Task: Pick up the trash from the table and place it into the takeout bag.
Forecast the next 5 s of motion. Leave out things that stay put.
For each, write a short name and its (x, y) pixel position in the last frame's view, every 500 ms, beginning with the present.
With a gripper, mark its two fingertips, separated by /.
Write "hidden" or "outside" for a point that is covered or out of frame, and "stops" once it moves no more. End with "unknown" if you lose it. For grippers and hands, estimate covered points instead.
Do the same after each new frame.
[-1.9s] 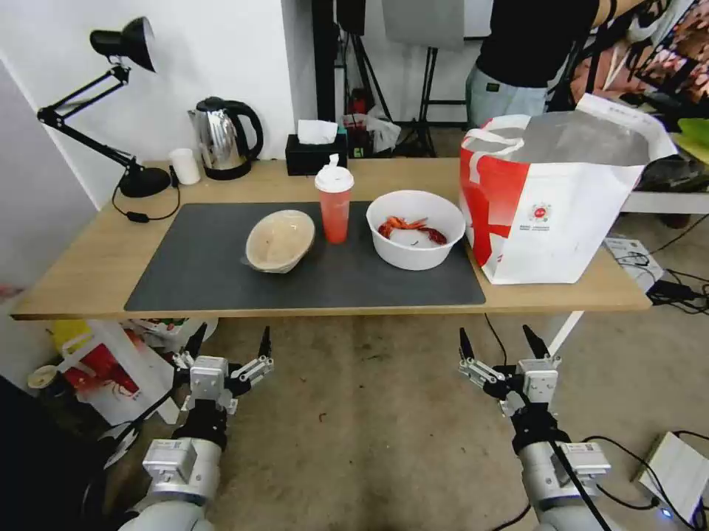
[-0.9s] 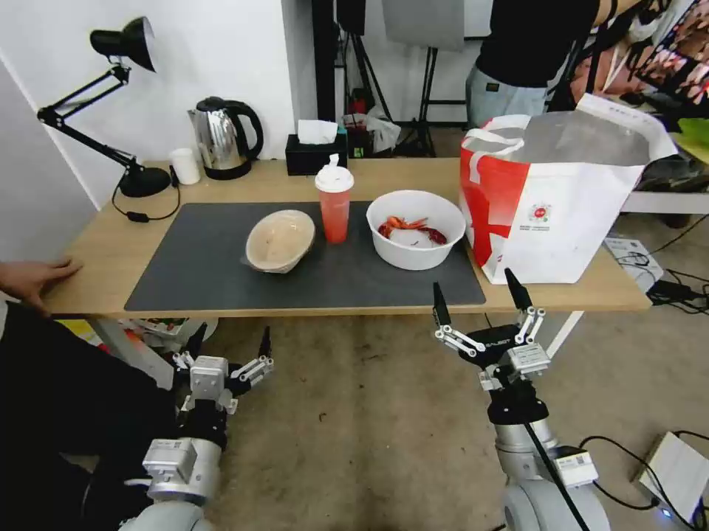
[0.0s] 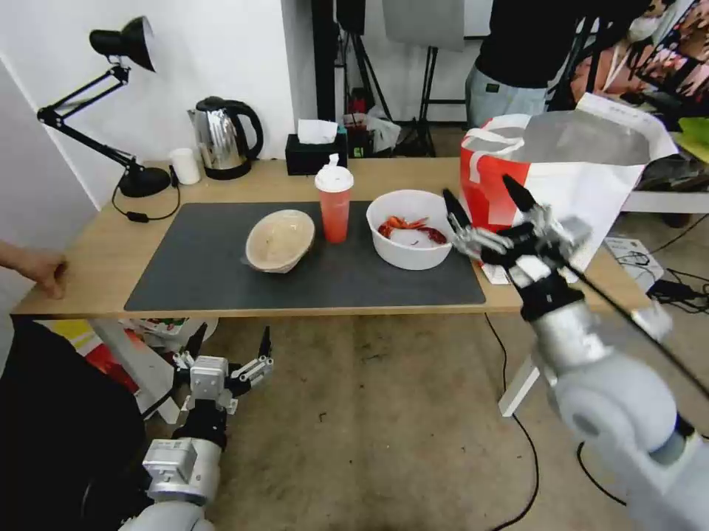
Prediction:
robot's right gripper: (495, 172)/(440, 186) (445, 140)/(396, 156) (422, 151)/(379, 176) (407, 155)/(366, 180) (393, 169)/(358, 202) (397, 175)/(364, 209) (399, 192)/(368, 225) (398, 204)/(366, 235) (397, 217)/(364, 244) (400, 219)/(368, 243) (398, 224)/(367, 249)

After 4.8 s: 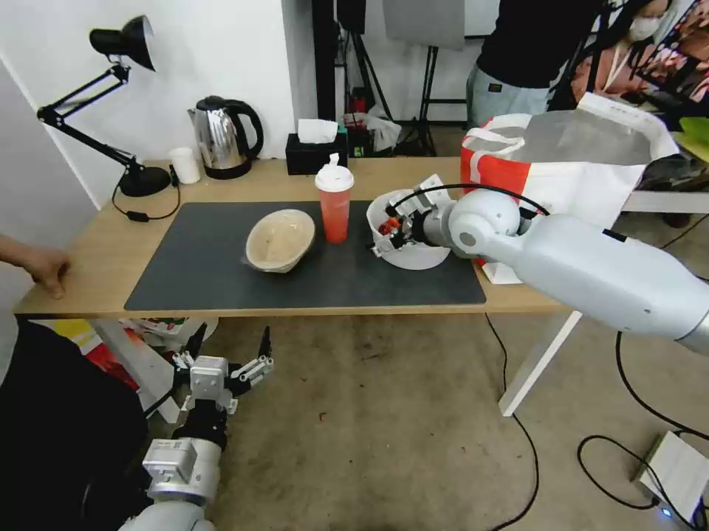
white plastic bowl with crayfish scraps: (415, 229) (415, 228) (414, 227) (416, 226) (420, 222) (425, 214) (413, 193) (391, 162) (401, 103) (433, 49) (482, 36)
robot's right gripper: (398, 222)/(367, 246) (396, 230)/(366, 254) (397, 236)/(368, 260) (394, 240)/(379, 251) (389, 244)/(389, 244) (391, 236)/(391, 236) (376, 214)/(376, 214) (349, 183)/(349, 184) (346, 122)/(345, 123) (384, 54)/(384, 54) (429, 43)/(429, 43)

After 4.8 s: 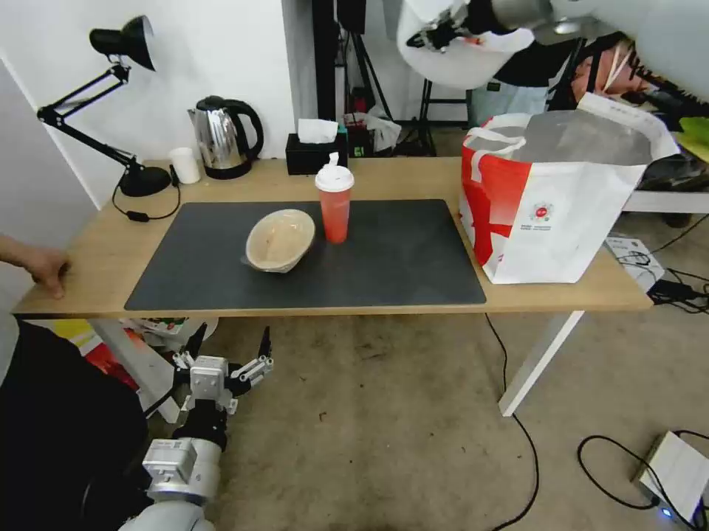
white plastic bowl with crayfish scraps: (465, 29) (506, 48) (515, 76) (524, 105) (529, 131) (522, 142) (515, 153) (505, 165) stops
robot's right gripper: (411, 40)/(410, 40) (454, 62)/(454, 62) (462, 97)/(462, 97) (488, 107)/(488, 107) (494, 125)/(494, 125) (492, 131)/(489, 131) (510, 113)/(485, 116) (533, 111)/(490, 122) (544, 123)/(499, 140) (598, 38)/(540, 55) outside

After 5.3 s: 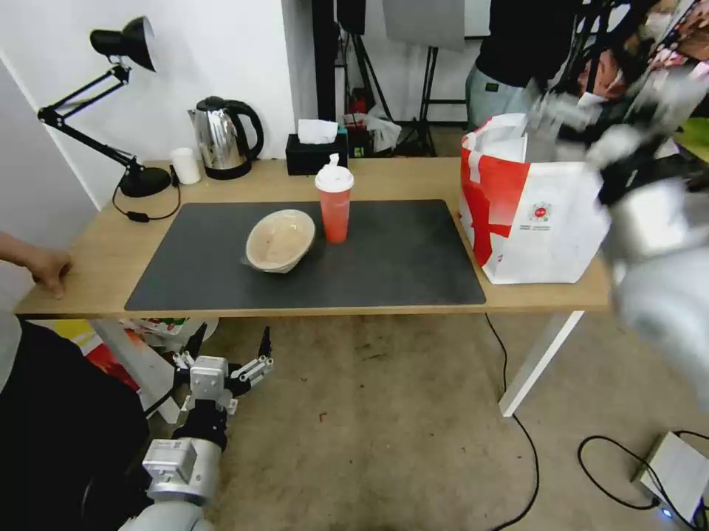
robot's right gripper: (601, 60)/(518, 79) (498, 231)/(432, 250) (463, 292)/(401, 310) (451, 319)/(390, 337) (459, 319)/(398, 335) (467, 310)/(405, 327) (467, 298)/(406, 316) (449, 218)/(397, 236) (390, 204)/(348, 216) (375, 204)/(333, 218) (377, 203)/(336, 216)

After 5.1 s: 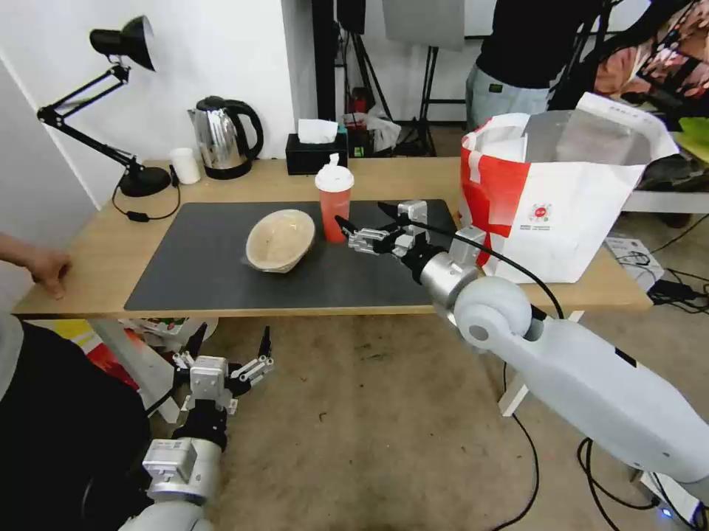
red drink cup with white lid: (335, 201) (335, 201) (335, 201) (335, 201) (335, 201) (335, 201) (335, 201) (336, 201) (339, 179) (345, 126) (403, 24)
robot's right gripper: (378, 204)/(337, 216) (386, 202)/(347, 210) (377, 201)/(339, 209) (364, 201)/(327, 209) (361, 195)/(325, 203) (353, 194)/(317, 202) (348, 199)/(319, 205) (341, 203)/(328, 205) (336, 190)/(335, 190) (344, 127)/(343, 127) (412, 8)/(410, 9)

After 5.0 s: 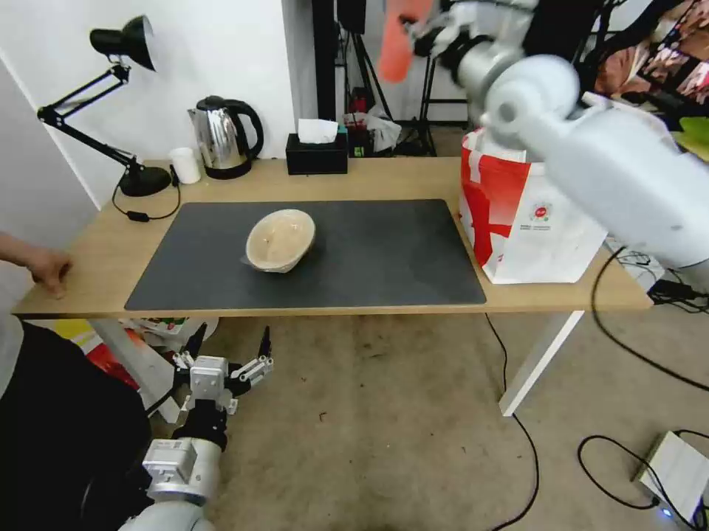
red drink cup with white lid: (403, 24) (510, 25) (597, 34) (607, 80) (585, 94) (558, 113) (545, 138) (543, 149) (542, 153) stops
robot's right gripper: (412, 8)/(410, 9) outside (612, 26)/(610, 26) (604, 84)/(602, 84) (583, 97)/(581, 97) (554, 115)/(552, 115) (554, 144)/(540, 147) (574, 128)/(532, 139) (583, 113)/(531, 126) (630, 32)/(567, 40) outside

